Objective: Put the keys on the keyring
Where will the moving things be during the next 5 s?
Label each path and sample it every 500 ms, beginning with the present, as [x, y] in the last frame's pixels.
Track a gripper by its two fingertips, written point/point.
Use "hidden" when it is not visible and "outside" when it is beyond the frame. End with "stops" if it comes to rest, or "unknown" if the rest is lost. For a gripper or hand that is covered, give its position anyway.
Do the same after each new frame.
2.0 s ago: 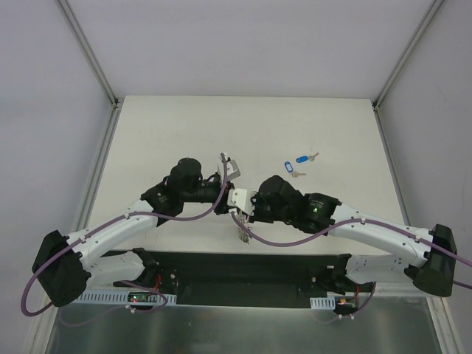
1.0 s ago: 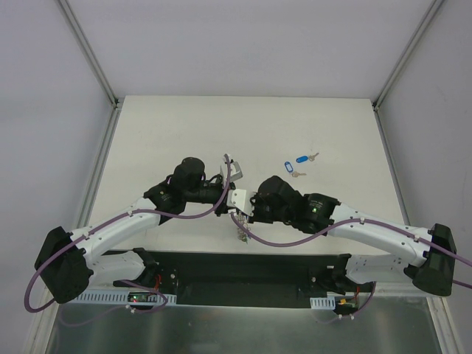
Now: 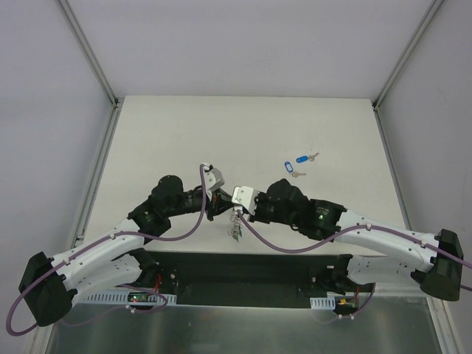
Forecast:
robot's left gripper: [239, 200]/[239, 200] [238, 198]/[239, 199] [235, 192]/[236, 193] [230, 193]/[232, 195] [239, 191]/[242, 200] [244, 204]/[245, 210] [244, 208]/[244, 208] [240, 202]/[240, 202] [239, 198]/[239, 199] [238, 206]/[239, 206] [238, 212]/[239, 212]
robot's right gripper: [245, 205]/[245, 205] [243, 206]/[243, 206] [243, 201]/[243, 201] [247, 200]/[247, 200] [248, 204]/[248, 204] [248, 207]/[248, 207] [248, 207]/[248, 207] [247, 202]/[247, 202] [248, 208]/[248, 208] [251, 206]/[253, 197] [243, 215]/[243, 207]

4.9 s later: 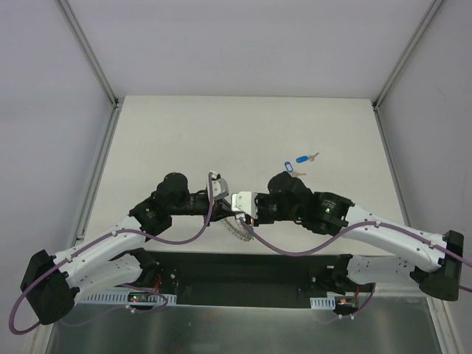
metal keyring disc with attached keys: [239, 220] [238, 219] [237, 218] [236, 216] [236, 209] [235, 202] [233, 189] [229, 179] [233, 192] [229, 185] [226, 180]
robot's left gripper: [238, 211]/[238, 212] [239, 212]/[240, 213] [239, 209]/[239, 210] [237, 205]/[237, 206] [234, 200]/[234, 200] [224, 183]/[232, 196] [178, 171]/[204, 177] [159, 180]/[186, 184] [154, 186]/[182, 191] [138, 187]/[167, 185] [134, 186]/[163, 183]
robot's right gripper: [244, 214]/[244, 205] [243, 215]/[242, 209] [242, 212]/[242, 212] [240, 211]/[240, 211] [240, 206]/[240, 206] [244, 204]/[244, 204] [238, 178]/[238, 178] [234, 166]/[234, 166] [246, 206]/[246, 206] [209, 180]/[216, 175] [253, 148]/[274, 146]

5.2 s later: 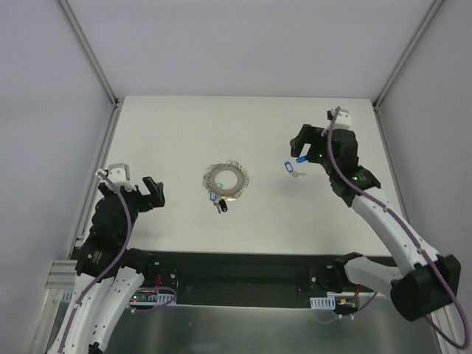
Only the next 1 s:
robot's left gripper: [133, 184]/[161, 182] [125, 183]/[154, 178] [122, 182]/[150, 177]
robot's right gripper: [293, 141]/[317, 144] [366, 166]/[395, 182] [377, 190]/[408, 206]

